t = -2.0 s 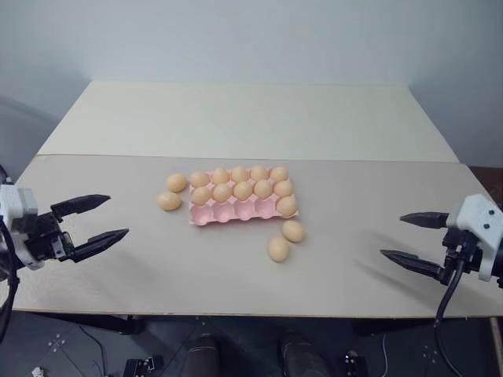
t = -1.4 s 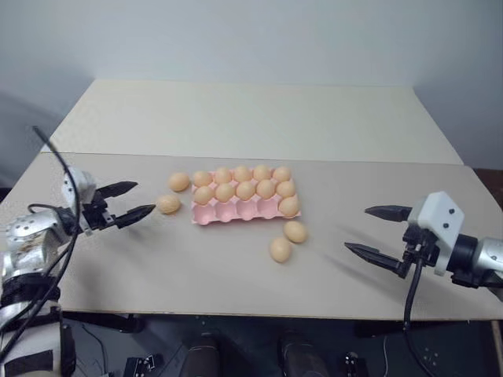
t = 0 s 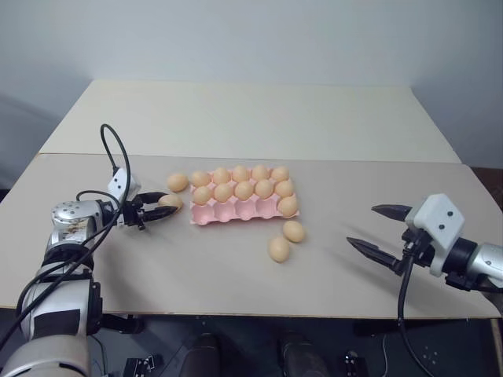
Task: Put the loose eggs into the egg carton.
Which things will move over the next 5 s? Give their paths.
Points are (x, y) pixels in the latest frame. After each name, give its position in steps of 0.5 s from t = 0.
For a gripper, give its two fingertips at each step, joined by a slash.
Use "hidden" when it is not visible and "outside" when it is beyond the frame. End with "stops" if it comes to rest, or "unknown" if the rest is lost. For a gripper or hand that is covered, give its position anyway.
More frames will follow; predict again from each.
brown egg: (171, 203) (178, 203) (187, 203) (200, 212) stops
left gripper: (169, 194)/(178, 208) (177, 193)/(184, 208) (186, 193)/(193, 208) (195, 193)/(199, 216) (151, 179)/(161, 208) (93, 166)/(112, 197) (102, 169)/(121, 199) (155, 167)/(173, 189) (164, 170)/(183, 188) (170, 172)/(185, 185) (172, 172)/(185, 182)

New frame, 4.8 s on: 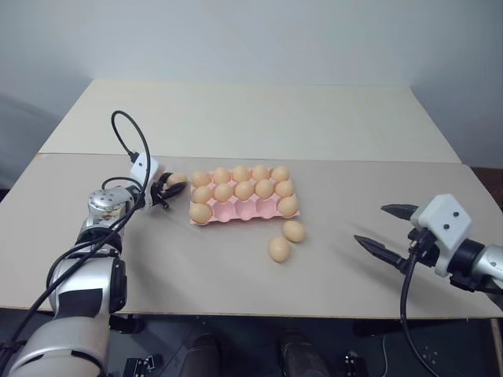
brown egg: (177, 181) (169, 176) (198, 194) (217, 206) (222, 210) stops
brown egg: (279, 249) (279, 249) (279, 249) (279, 249) (279, 249) (279, 249) (279, 249) (279, 249) (279, 249) (277, 250) (256, 215)
left gripper: (174, 174)/(186, 183) (167, 167)/(179, 179) (200, 184)/(207, 200) (212, 187)/(215, 212) (175, 181)/(178, 216) (156, 197)/(155, 239) (165, 204)/(164, 248) (173, 206)/(170, 250) stops
right gripper: (380, 207)/(354, 236) (381, 206)/(354, 235) (380, 209)/(352, 237) (382, 210)/(354, 237) (378, 212)/(353, 242) (371, 213)/(352, 247) (337, 222)/(324, 257) (290, 228)/(280, 266) (278, 230)/(273, 266) (276, 237)/(273, 264) (257, 203)/(251, 228)

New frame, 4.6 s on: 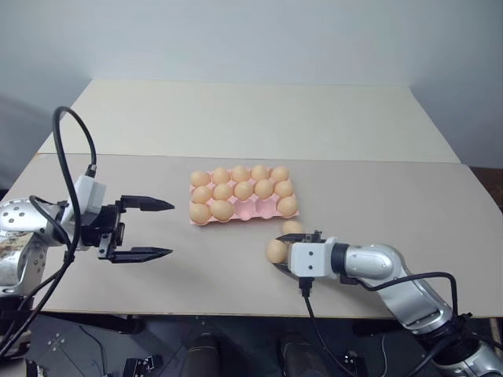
brown egg: (277, 251) (251, 207) (243, 206) stops
brown egg: (292, 231) (292, 231) (292, 231) (292, 231) (292, 231) (292, 231) (293, 231) (294, 232) (296, 220) (273, 198) (266, 207)
right gripper: (275, 239)/(273, 263) (252, 194)/(245, 219) (246, 185)/(237, 219) (282, 187)/(268, 222) (357, 233)/(344, 270) (358, 232)/(344, 267) (318, 217)/(301, 242) (296, 222)/(284, 238) (301, 210)/(288, 226) (277, 189)/(265, 203) (274, 187)/(257, 214)

